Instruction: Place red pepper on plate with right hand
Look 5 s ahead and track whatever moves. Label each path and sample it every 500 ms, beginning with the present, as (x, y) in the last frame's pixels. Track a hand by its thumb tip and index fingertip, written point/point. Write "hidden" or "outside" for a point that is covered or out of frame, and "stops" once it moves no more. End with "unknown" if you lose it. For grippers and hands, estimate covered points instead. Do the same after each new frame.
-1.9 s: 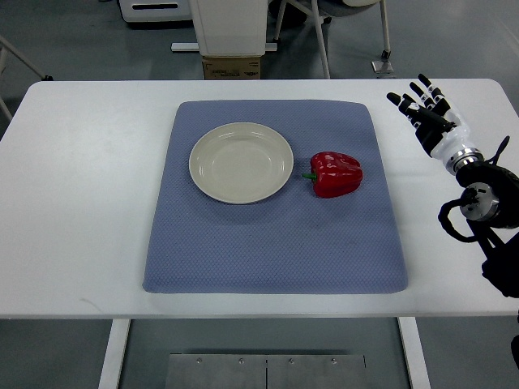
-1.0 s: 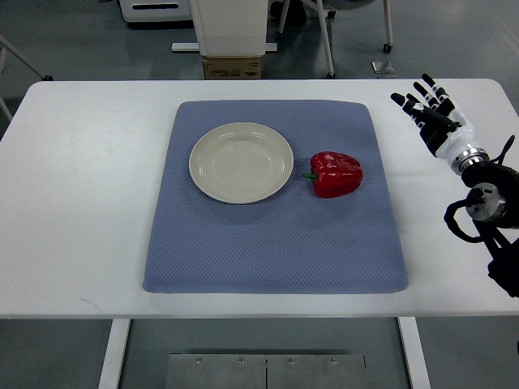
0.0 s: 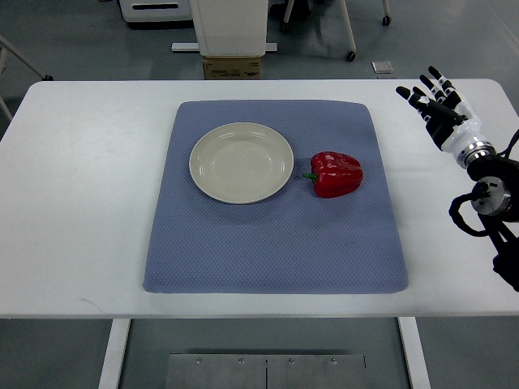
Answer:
black and white robot hand: (397, 89)/(430, 68) (403, 90)/(436, 71) (405, 85)/(439, 66) (386, 96)/(416, 61) (368, 107)/(392, 56) (350, 127)/(362, 65) (333, 154)/(327, 83) (325, 177)/(307, 105) (325, 190)/(303, 121) (323, 196)/(300, 137) (326, 197)/(305, 143)

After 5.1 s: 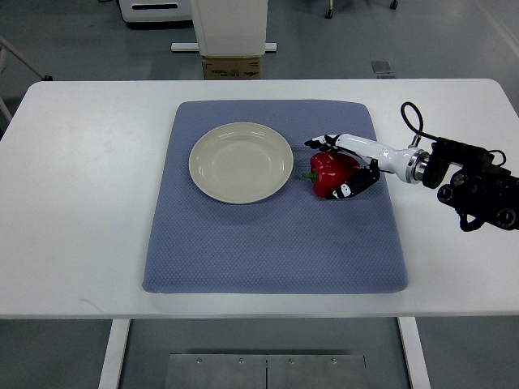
red bell pepper: (335, 174) (326, 159) (317, 144) (293, 138) (248, 147) (259, 144) (257, 146) (244, 149) (243, 157) (247, 163) (247, 163)
black and white robot hand: (327, 197)/(306, 143) (317, 181)/(298, 132) (308, 166)/(290, 121) (284, 159)/(268, 118) (238, 167)/(223, 127) (245, 161)/(240, 122) (243, 162)/(238, 123) (231, 167)/(224, 126) (229, 174)/(221, 122) (231, 168)/(227, 100) (231, 143)/(239, 75)

